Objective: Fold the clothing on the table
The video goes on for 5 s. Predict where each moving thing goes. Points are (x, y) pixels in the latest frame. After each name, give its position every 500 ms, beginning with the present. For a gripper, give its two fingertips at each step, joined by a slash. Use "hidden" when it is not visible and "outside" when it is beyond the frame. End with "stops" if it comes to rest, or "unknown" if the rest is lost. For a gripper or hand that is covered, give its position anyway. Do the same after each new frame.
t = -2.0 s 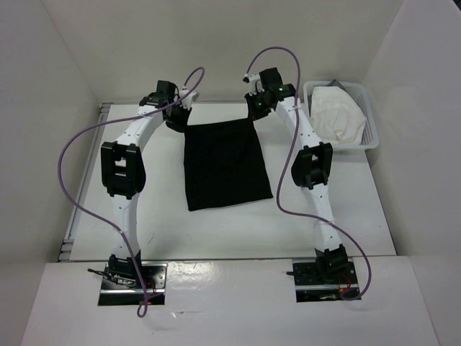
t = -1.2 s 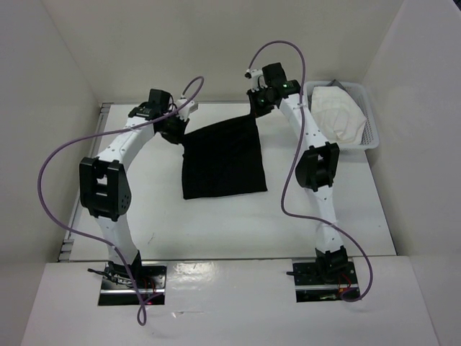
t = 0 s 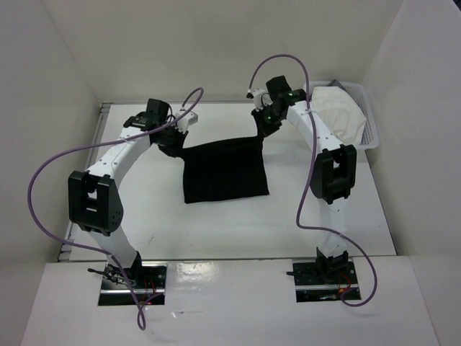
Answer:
black cloth: (224, 171) (225, 177) (226, 180) stops
robot's left gripper: (181, 155)/(181, 155) (183, 168)/(183, 168) (178, 178)/(179, 179) (175, 182)/(176, 183) (170, 176)/(171, 177) (124, 165)/(147, 169) (106, 175)/(132, 175) (107, 176)/(132, 175) (109, 176)/(134, 176) stops
robot's right gripper: (260, 138)/(260, 138) (261, 152)/(261, 152) (260, 163)/(260, 163) (262, 182)/(264, 179) (263, 182)/(266, 176) (237, 168)/(244, 158) (235, 169)/(243, 158) (235, 176)/(243, 165) (233, 185)/(240, 173) (230, 194)/(236, 182) (229, 200)/(235, 188)

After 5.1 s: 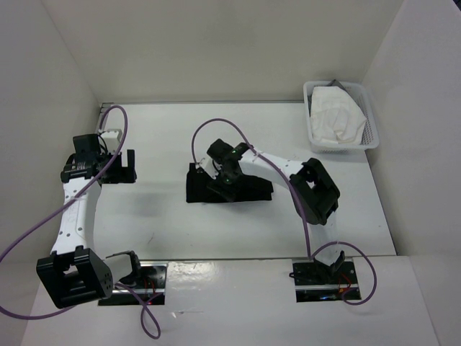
black cloth: (229, 181) (229, 181) (229, 181) (229, 181) (229, 181) (229, 181) (229, 181) (228, 181) (215, 178) stops
robot's left gripper: (111, 176)/(135, 176) (111, 176)/(136, 176) (114, 176)/(139, 177) (147, 169)/(167, 175) (178, 170)/(189, 172) (188, 170)/(194, 171) (192, 167)/(196, 168) (193, 168)/(193, 168) (177, 171)/(177, 171) stops
robot's right gripper: (229, 201)/(235, 190) (228, 211)/(233, 200) (226, 211)/(231, 199) (243, 186)/(250, 173) (264, 182)/(274, 173) (268, 181)/(278, 172) (268, 182)/(278, 173) (267, 184)/(277, 176) (249, 174)/(260, 170) (248, 172)/(256, 172) (247, 174)/(253, 174)

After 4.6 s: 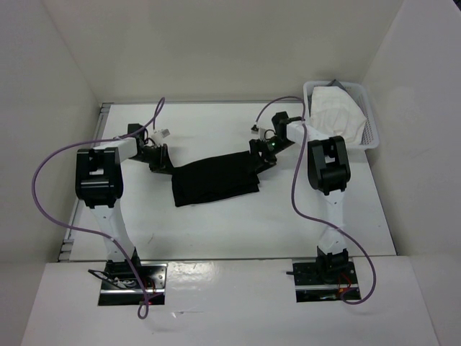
black cloth: (215, 179) (215, 179) (214, 181) (213, 181) (213, 181) (214, 178) (217, 170) (216, 167) (210, 173) (206, 178) (202, 183)
robot's right gripper: (247, 173)/(255, 173) (247, 174)/(253, 175) (251, 184)/(258, 186) (251, 184)/(258, 186) (249, 184)/(254, 186) (251, 186)/(251, 186) (257, 170)/(257, 170) (242, 156)/(242, 156) (224, 159)/(224, 159) (208, 181)/(208, 181) (203, 186)/(203, 186)

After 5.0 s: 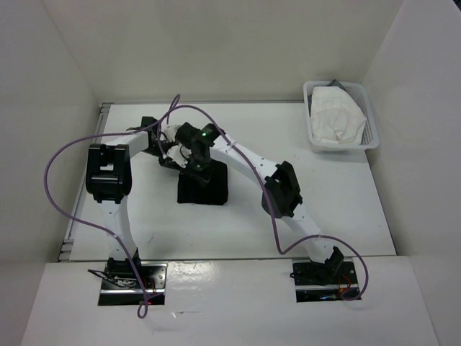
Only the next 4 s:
robot's left gripper: (185, 170)/(185, 170) (187, 171)/(187, 171) (187, 171)/(187, 171) (187, 172)/(187, 172) (158, 155)/(174, 157) (206, 167)/(217, 180) (195, 181)/(207, 187) (165, 136)/(181, 147) (104, 180)/(126, 176)
robot's right gripper: (203, 186)/(203, 186) (193, 192)/(193, 192) (185, 191)/(186, 188) (181, 201)/(184, 189) (240, 171)/(250, 158) (268, 185)/(283, 174) (269, 180)/(285, 169) (271, 179)/(287, 168) (325, 166)/(347, 169)

